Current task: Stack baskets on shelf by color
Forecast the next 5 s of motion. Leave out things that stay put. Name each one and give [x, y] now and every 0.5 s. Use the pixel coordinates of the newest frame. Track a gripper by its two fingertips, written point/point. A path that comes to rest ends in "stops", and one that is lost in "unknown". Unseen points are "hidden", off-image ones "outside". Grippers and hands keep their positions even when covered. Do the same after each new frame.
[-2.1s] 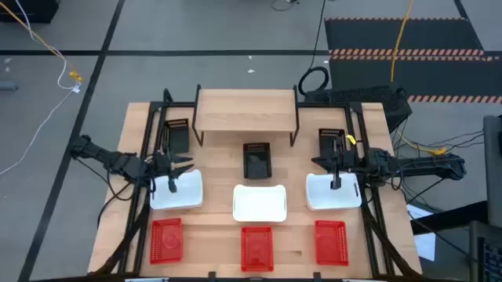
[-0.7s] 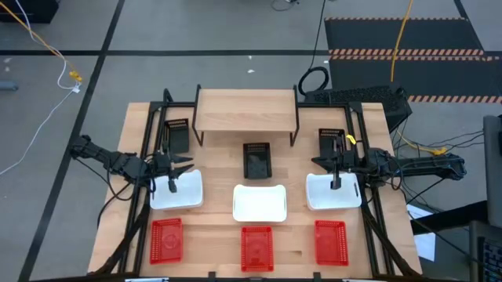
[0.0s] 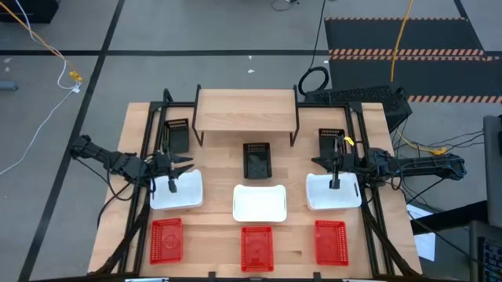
robot's left gripper: [193, 160]/[194, 165] [192, 155]/[193, 161] [185, 146]/[185, 151] [182, 137]/[184, 141] [183, 137]/[186, 142] [183, 138]/[187, 144] [179, 140]/[188, 149] [184, 141]/[189, 148] [182, 141]/[190, 149] [183, 146]/[186, 149] [177, 140]/[178, 140]
robot's right gripper: [310, 162]/[310, 162] [310, 162]/[310, 162] [313, 152]/[313, 152] [318, 137]/[319, 135] [320, 133]/[322, 131] [314, 136]/[315, 134] [309, 144]/[311, 139] [306, 149]/[308, 143] stops

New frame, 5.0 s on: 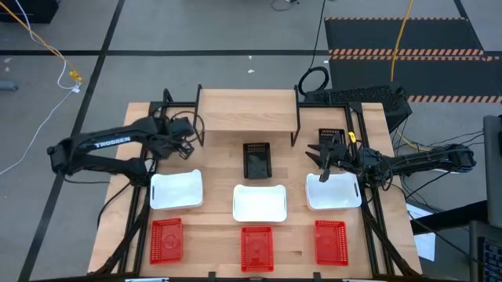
black plastic basket: [172, 136] [172, 137] [177, 146] stops
black plastic basket: [333, 146] [333, 146] [333, 146] [333, 146] [333, 146] [333, 146] [333, 146] [333, 146] [334, 148] [336, 136] [317, 112]
robot's left gripper: [177, 140]/[178, 140] [178, 139]/[179, 140] [185, 153]/[186, 153] [194, 148]/[196, 151] [190, 149]/[193, 152] [195, 146]/[197, 150] [219, 140]/[220, 144] [218, 127]/[220, 131] [215, 126]/[217, 131] [214, 119]/[216, 123] [213, 116]/[216, 120]
robot's right gripper: [305, 151]/[307, 145] [305, 152]/[307, 146] [305, 151]/[307, 146] [305, 151]/[307, 146] [305, 144]/[308, 139] [315, 162]/[318, 157] [327, 164]/[329, 159] [326, 161]/[329, 156] [321, 160]/[321, 159] [330, 148]/[330, 148] [299, 101]/[299, 101]

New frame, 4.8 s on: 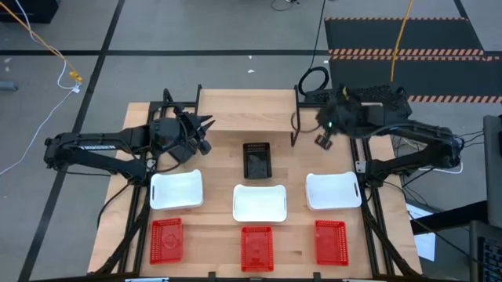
black plastic basket: [336, 118] [287, 103] stops
black plastic basket: [257, 161] [257, 161] [257, 161] [257, 161] [257, 160] [257, 160] [257, 160] [258, 160] [258, 160] [245, 155] [279, 85]
robot's left gripper: [212, 116]/[215, 120] [211, 118]/[214, 122] [209, 117]/[211, 121] [204, 119]/[206, 123] stops
robot's right gripper: [323, 118]/[323, 118] [275, 119]/[275, 119] [273, 123]/[274, 120] [267, 124]/[268, 117] [258, 173]/[258, 166] [259, 183]/[259, 175] [259, 177]/[259, 177] [261, 175]/[261, 171] [260, 179]/[261, 174] [252, 170]/[252, 170] [276, 106]/[276, 106]

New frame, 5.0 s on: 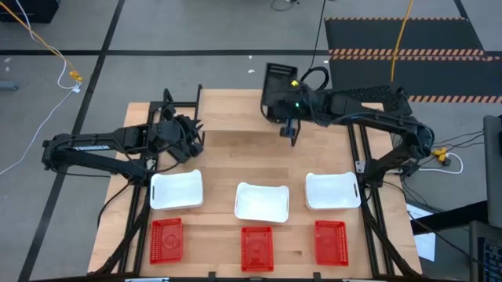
black plastic basket: [184, 145] [184, 145] [184, 145] [181, 145] [180, 145] [179, 145] [187, 147] [198, 150] [210, 151] [222, 152] [235, 154]
black plastic basket: [279, 85] [281, 95] [281, 103] stops
robot's left gripper: [201, 120]/[203, 124] [201, 120]/[203, 124] [201, 120]/[203, 124] [189, 123]/[192, 126] [185, 148]/[188, 151] [185, 155]/[191, 159] [194, 157]/[194, 158] [204, 171]/[204, 171] [226, 172]/[226, 172] [233, 170]/[233, 170] [235, 170]/[235, 170]
robot's right gripper: [276, 106]/[276, 106] [280, 116]/[280, 116] [283, 122]/[283, 117] [253, 136]/[253, 129] [233, 154]/[233, 146] [240, 155]/[239, 147] [247, 157]/[247, 150] [247, 169]/[246, 161] [237, 178]/[235, 170] [240, 174]/[238, 167] [243, 171]/[242, 170]

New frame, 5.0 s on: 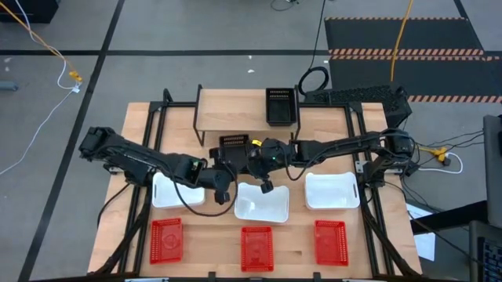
black plastic basket: [235, 154] [244, 149] [277, 100] [283, 100] [283, 103] stops
robot's left gripper: [235, 170]/[235, 170] [230, 169]/[231, 178] [216, 158]/[219, 172] [215, 154]/[219, 164] [218, 154]/[221, 165] [222, 150]/[226, 161] [228, 158]/[232, 168] [236, 149]/[239, 160] [236, 138]/[239, 148] stops
robot's right gripper: [243, 171]/[242, 170] [253, 164]/[253, 164] [280, 119]/[280, 119] [286, 116]/[286, 116] [288, 118]/[288, 114] [294, 121]/[297, 111] [298, 187]/[296, 178] [312, 196]/[316, 189] [329, 210]/[331, 202] [319, 206]/[320, 199] [309, 186]/[310, 182]

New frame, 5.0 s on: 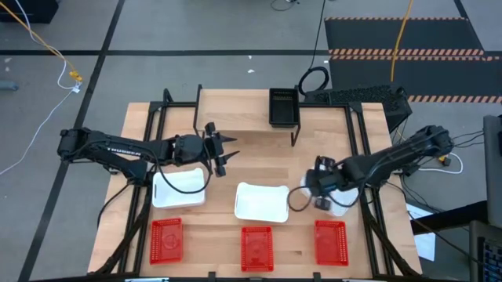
white plastic basket: [329, 191] [328, 191] [328, 190] [315, 170] [284, 127] [254, 84] [250, 85] [249, 94] [249, 98] [250, 101] [251, 103]
robot's left gripper: [237, 140]/[239, 151] [236, 141]/[239, 152] [236, 141]/[239, 152] [237, 139]/[240, 150] [232, 135]/[235, 146] [204, 126]/[210, 135] [196, 125]/[203, 134] [197, 123]/[204, 132] [197, 123]/[204, 132] [197, 124]/[204, 133] [197, 133]/[203, 141]
robot's right gripper: [313, 188]/[314, 185] [352, 199]/[351, 194] [354, 200]/[353, 196] [348, 206]/[348, 206] [305, 200]/[305, 200] [256, 118]/[256, 118] [243, 112]/[243, 112] [251, 121]/[251, 121] [253, 128]/[253, 125] [252, 118]/[253, 113] [277, 192]/[273, 188]

